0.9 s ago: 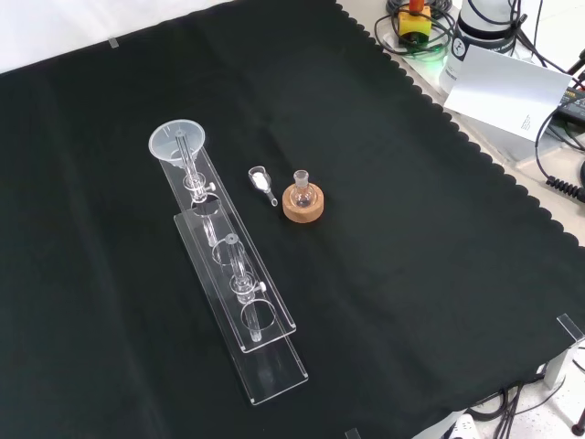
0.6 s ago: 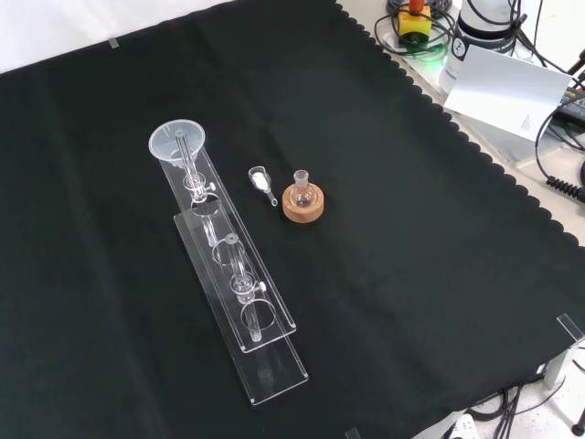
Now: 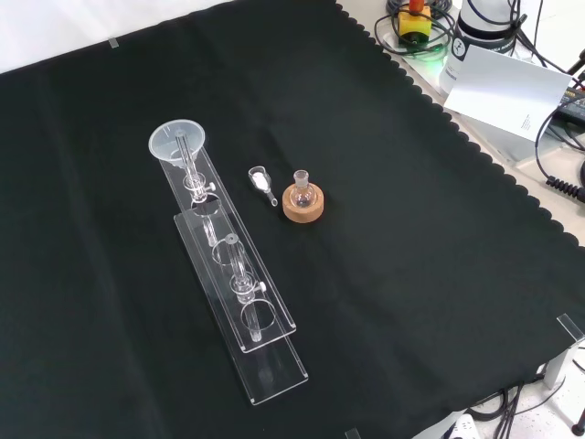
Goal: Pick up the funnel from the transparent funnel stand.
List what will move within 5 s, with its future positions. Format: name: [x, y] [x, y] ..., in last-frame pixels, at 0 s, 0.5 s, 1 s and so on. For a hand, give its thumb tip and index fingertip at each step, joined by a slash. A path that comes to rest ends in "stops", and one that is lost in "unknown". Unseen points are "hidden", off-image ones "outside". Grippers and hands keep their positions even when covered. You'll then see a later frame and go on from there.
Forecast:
robot hand: outside outside outside [219, 20]/[142, 2] [215, 43]/[136, 30] [208, 82]/[126, 76] [208, 107]/[126, 105] [213, 121]/[131, 123] [218, 135]/[137, 142] [218, 143]/[134, 150] [218, 148]/[133, 156]

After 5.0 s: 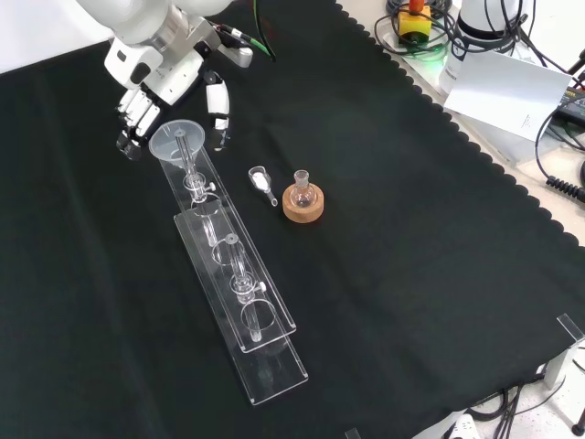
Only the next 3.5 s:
translucent plastic funnel: [178, 145] [178, 145] [178, 145] [178, 145] [181, 144] [185, 134] [189, 106] [192, 77]
robot hand: [218, 148]/[133, 156] [223, 150]/[136, 160] [223, 150]/[134, 160] [221, 150]/[132, 160] [220, 148]/[137, 157] [225, 137]/[141, 145] [229, 110]/[142, 113] [234, 83]/[143, 81]

